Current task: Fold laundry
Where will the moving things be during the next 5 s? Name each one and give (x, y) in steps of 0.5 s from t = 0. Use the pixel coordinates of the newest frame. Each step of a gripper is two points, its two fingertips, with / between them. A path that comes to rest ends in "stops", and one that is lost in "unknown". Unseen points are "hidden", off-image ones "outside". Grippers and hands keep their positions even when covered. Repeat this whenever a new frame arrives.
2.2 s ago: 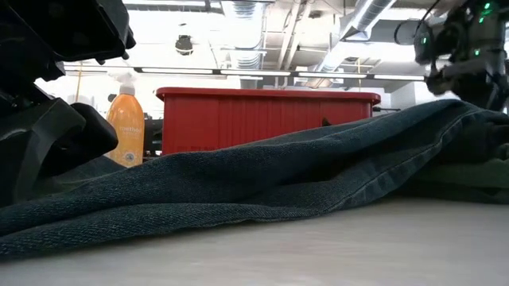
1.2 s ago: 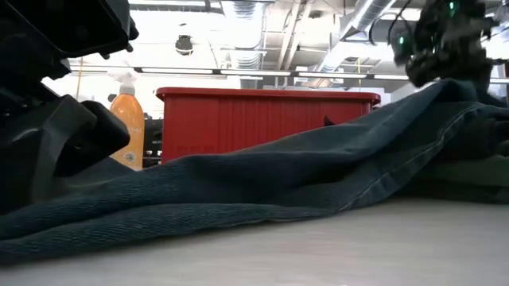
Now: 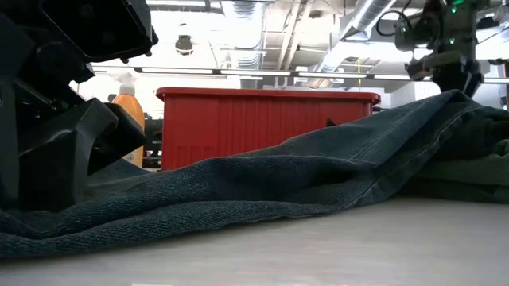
blue denim jeans: (264, 174) (264, 174) (266, 172) (274, 165) (290, 143) (270, 141) (257, 156) (249, 166) stops
left gripper: (12, 224)/(60, 218) (12, 224)/(58, 218) (11, 224)/(57, 218) (21, 224)/(65, 218) (157, 194)/(175, 184) (195, 180)/(209, 173) (182, 189)/(198, 183) (164, 199)/(181, 192) (151, 207)/(171, 199) stops
right gripper: (453, 105)/(469, 103) (432, 137)/(452, 137) (418, 145)/(428, 145) (414, 115)/(423, 115) outside (461, 10)/(471, 10) (464, 73)/(475, 73) (465, 93)/(480, 97) (465, 56)/(485, 68) (480, 94)/(499, 90) (476, 110)/(507, 110)

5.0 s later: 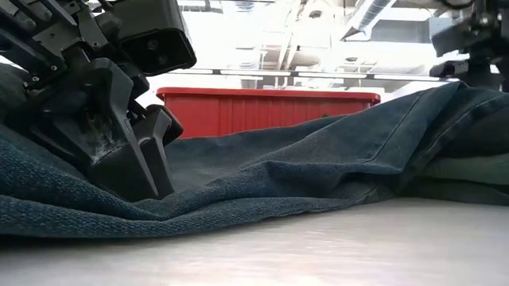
blue denim jeans: (247, 168) (247, 168) (247, 168) (247, 168) (247, 168) (249, 171) (255, 177) (258, 182) stops
left gripper: (153, 207)/(172, 199) (151, 207)/(171, 199) (149, 207)/(169, 199) (149, 207)/(169, 199) (148, 207)/(169, 199) (137, 208)/(162, 200) (98, 213)/(132, 206) (61, 220)/(110, 211) (22, 226)/(84, 216) (17, 227)/(80, 217) (15, 225)/(80, 215)
right gripper: (476, 110)/(507, 110) (481, 123)/(507, 123) (505, 107)/(507, 107) (502, 114)/(507, 114) (495, 128)/(507, 128) (506, 127)/(507, 127) (507, 111)/(507, 111) outside outside outside outside

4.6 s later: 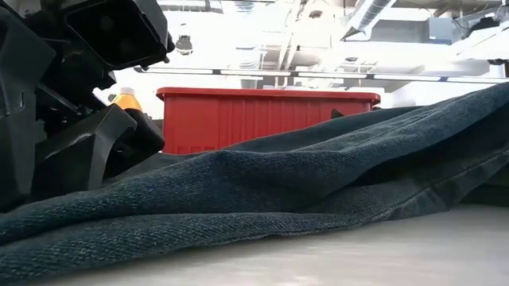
blue denim jeans: (258, 186) (258, 186) (245, 179) (228, 171) (211, 163) (217, 156) (224, 150) (231, 143) (222, 142) (214, 140) (201, 138)
left gripper: (16, 227)/(80, 217) (15, 225)/(80, 215) (51, 219)/(105, 210) (97, 214)/(137, 204) (143, 208)/(169, 199) (218, 195)/(237, 186) (293, 182)/(305, 173) (367, 168)/(374, 160) (254, 136)/(261, 129) (141, 103)/(148, 98) (49, 78)/(57, 75)

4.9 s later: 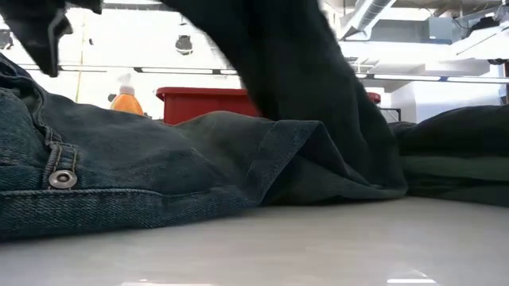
blue denim jeans: (207, 139) (177, 136) (168, 135) (166, 141) (164, 148) (145, 160) (149, 164) (151, 164) (151, 163) (149, 162) (139, 158)
left gripper: (51, 77)/(57, 73) (43, 83)/(54, 81) (34, 96)/(48, 93) (51, 118)/(68, 114) (74, 142)/(96, 138) (44, 155)/(70, 151) (84, 128)/(104, 122) (178, 82)/(194, 76) (224, 79)/(288, 90) (205, 143)/(328, 181) (238, 192)/(282, 195)
right gripper: outside outside outside outside (334, 137)/(344, 141) (370, 177)/(383, 182) (374, 137)/(401, 145) (338, 79)/(374, 89) (322, 148)/(332, 156) (323, 148)/(331, 153) (315, 150)/(322, 155)

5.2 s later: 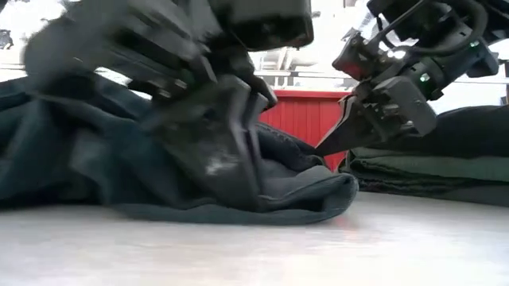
blue denim jeans: (135, 156) (123, 156) (117, 154) (120, 153) (122, 152) (125, 150) (124, 150) (121, 144) (119, 137) (119, 133) (122, 121)
left gripper: (251, 211)/(264, 200) (118, 181)/(135, 173) (46, 161)/(66, 155) (60, 155)/(80, 149) (73, 142)/(91, 133) (92, 133)/(109, 122) (92, 133)/(108, 122) (98, 108)/(115, 95) (104, 82)/(122, 67) (78, 68)/(101, 59) (40, 32)/(66, 25)
right gripper: (312, 151)/(318, 156) (314, 145)/(321, 149) (321, 123)/(351, 135) (315, 114)/(358, 134) (292, 143)/(308, 158) (295, 177)/(312, 187) (289, 187)/(298, 194) (278, 179)/(287, 190) (268, 168)/(280, 181) (278, 174)/(285, 185) (290, 166)/(296, 174)

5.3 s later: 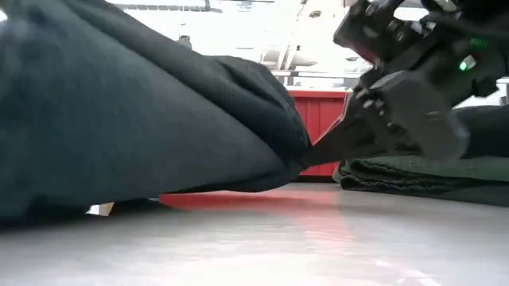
blue denim jeans: (123, 113) (142, 91) (180, 100) (204, 117) (213, 126) (223, 130) (210, 127) (218, 132) (204, 153) (223, 161) (223, 161)
left gripper: (16, 8)/(44, 0) outside outside outside outside outside outside outside (149, 123)/(165, 119) (161, 85)/(169, 82) (123, 119)/(143, 116)
right gripper: (297, 159)/(303, 165) (337, 96)/(343, 105) (373, 65)/(380, 76) outside outside outside (374, 127)/(390, 139) outside (349, 99)/(383, 114) (367, 133)/(423, 141) (390, 143)/(429, 151)

